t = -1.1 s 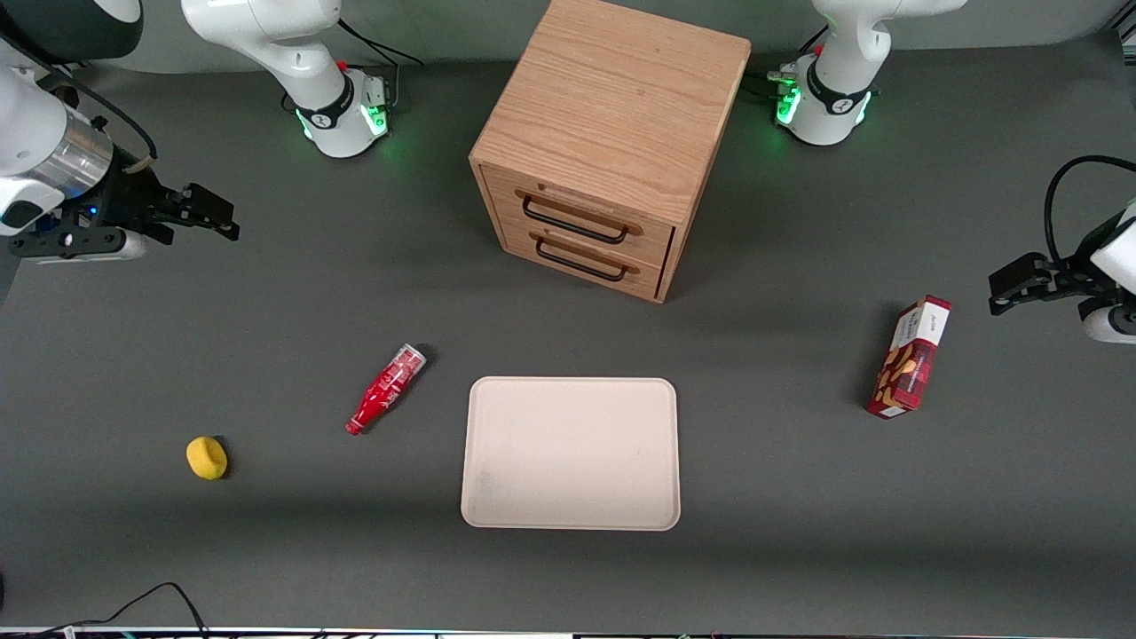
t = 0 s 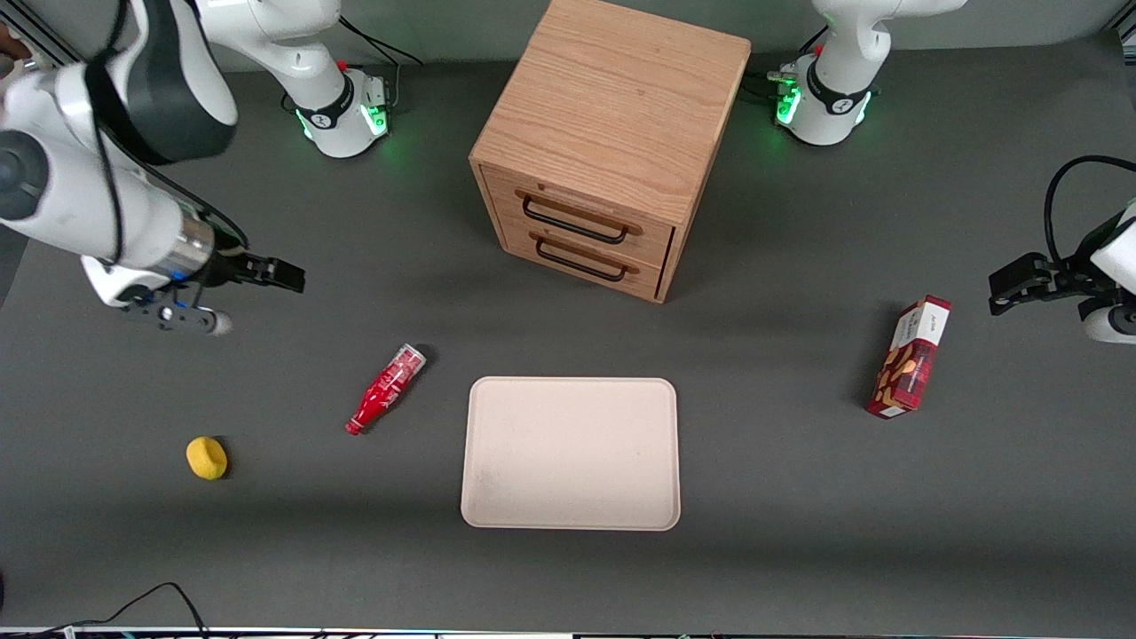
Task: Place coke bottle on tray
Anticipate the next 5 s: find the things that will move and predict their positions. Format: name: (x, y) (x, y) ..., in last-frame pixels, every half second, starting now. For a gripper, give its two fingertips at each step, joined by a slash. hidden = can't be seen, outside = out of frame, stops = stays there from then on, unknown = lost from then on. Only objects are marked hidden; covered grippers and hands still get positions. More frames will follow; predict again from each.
red coke bottle: (387, 389) (387, 389) (387, 389) (387, 389) (387, 389) (387, 390) (387, 390) (356, 373) (306, 344) (294, 335) (416, 396)
gripper: (245, 277)/(300, 286) (303, 322)/(348, 340) (337, 355)/(376, 378) (360, 369)/(395, 396) (371, 374)/(405, 400) (380, 380)/(400, 396) (381, 381)/(400, 396) (358, 366)/(380, 383) (270, 303)/(301, 319) (277, 326)/(310, 338) (410, 395)/(442, 401)

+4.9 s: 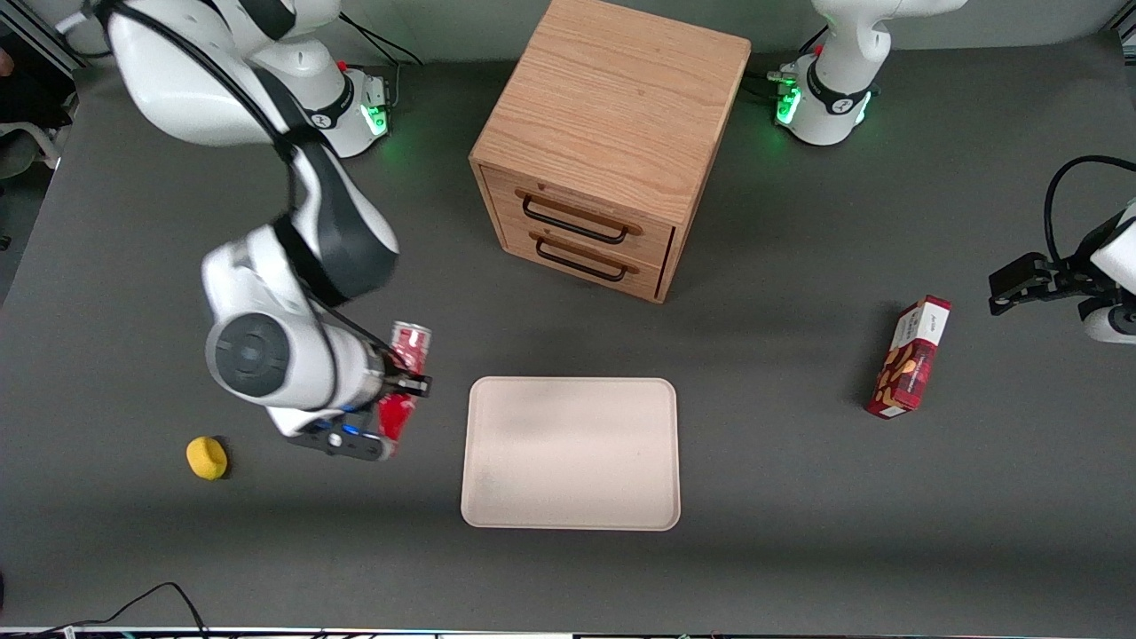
red coke bottle: (401, 385) (472, 437) (481, 442) stops
gripper: (390, 380)/(423, 387) (457, 431)/(487, 431) (473, 439)/(501, 437) (472, 445)/(500, 444) (460, 451)/(504, 449) (457, 451)/(505, 449) (457, 453)/(506, 450) (434, 432)/(485, 430) (349, 371)/(406, 367) (227, 316)/(289, 309) (184, 250)/(247, 241)

